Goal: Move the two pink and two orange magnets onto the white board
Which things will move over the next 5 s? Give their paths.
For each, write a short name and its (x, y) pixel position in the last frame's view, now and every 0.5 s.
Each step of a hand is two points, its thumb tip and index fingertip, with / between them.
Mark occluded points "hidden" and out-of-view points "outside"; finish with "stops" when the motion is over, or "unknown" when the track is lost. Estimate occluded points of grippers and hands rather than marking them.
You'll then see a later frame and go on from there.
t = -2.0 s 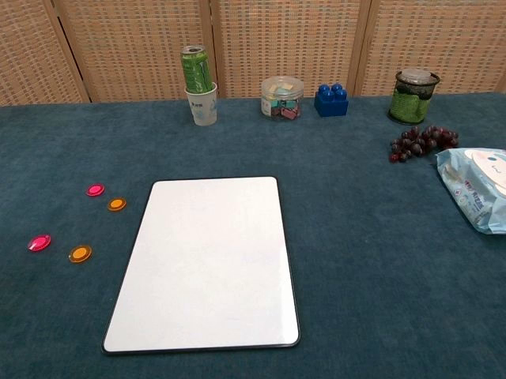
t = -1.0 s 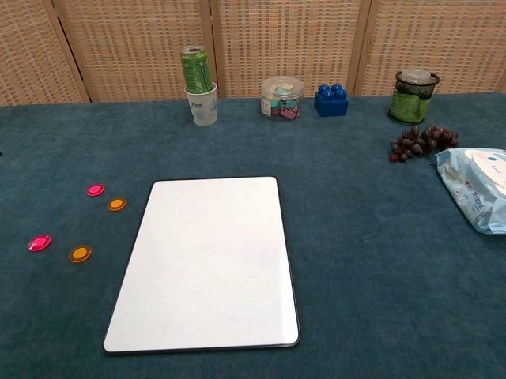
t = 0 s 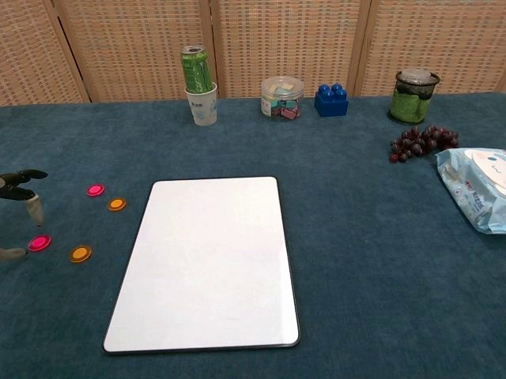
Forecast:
pink round magnet: (40, 242) (42, 242) (46, 228) (96, 191) (154, 195) (167, 198) stops
five-fingered robot hand: (25, 252)/(40, 224) (35, 252)/(46, 230) (43, 239)/(50, 217) (93, 203)/(99, 180) (152, 206)/(156, 185) (164, 201)/(178, 163) (126, 189)/(143, 144) (85, 191)/(99, 165) (80, 203)/(93, 179) (87, 200)/(96, 183) (85, 195)/(92, 178)

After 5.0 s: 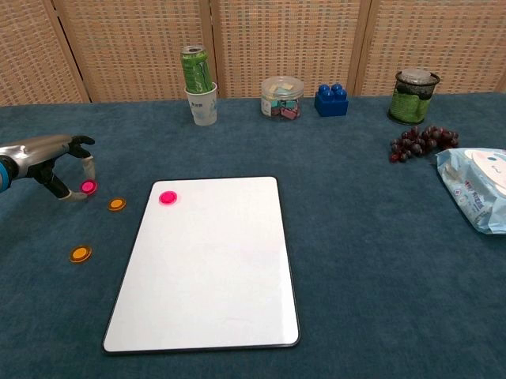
pink round magnet: (89, 187) (120, 171) (141, 206) (149, 217) (150, 222) stops
orange round magnet: (116, 205) (116, 205) (116, 205) (116, 205) (116, 205) (116, 205) (116, 205) (116, 205) (116, 205) (115, 200) (157, 182)
five-fingered robot hand: (85, 195)/(92, 178) (119, 182)/(123, 163) (139, 219)/(145, 197) (139, 214)/(148, 185) (131, 201)/(153, 134) (78, 206)/(97, 175) (99, 208)/(116, 187) (105, 212)/(121, 192) (113, 214)/(124, 198) (111, 208)/(121, 194) (155, 191)/(166, 177)

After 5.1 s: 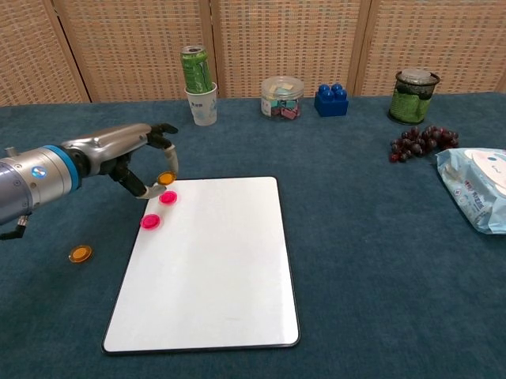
orange round magnet: (166, 178) (188, 205) (202, 207) (216, 204) (220, 206) stops
orange round magnet: (80, 253) (80, 253) (80, 253) (80, 253) (80, 253) (80, 253) (80, 253) (80, 253) (78, 255) (81, 247) (99, 232)
five-fingered robot hand: (164, 188)/(175, 174) (186, 214)/(197, 199) (199, 216)/(210, 200) (210, 213)/(223, 192) (172, 217)/(194, 183) (93, 232)/(122, 197) (52, 261)/(82, 229) (56, 266)/(85, 236) (66, 268)/(87, 245) (72, 258)/(89, 238) (91, 242)/(106, 222)

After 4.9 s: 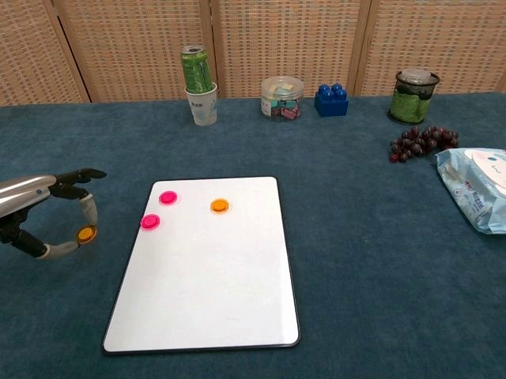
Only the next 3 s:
orange round magnet: (86, 234) (149, 223) (189, 231) (195, 233) (199, 235) stops
five-fingered robot hand: (77, 244)/(93, 224) (143, 232)/(157, 213) (184, 242)/(195, 223) (190, 242)/(200, 225) (194, 241)/(204, 216) (191, 227)/(211, 166) (85, 162)/(97, 70)

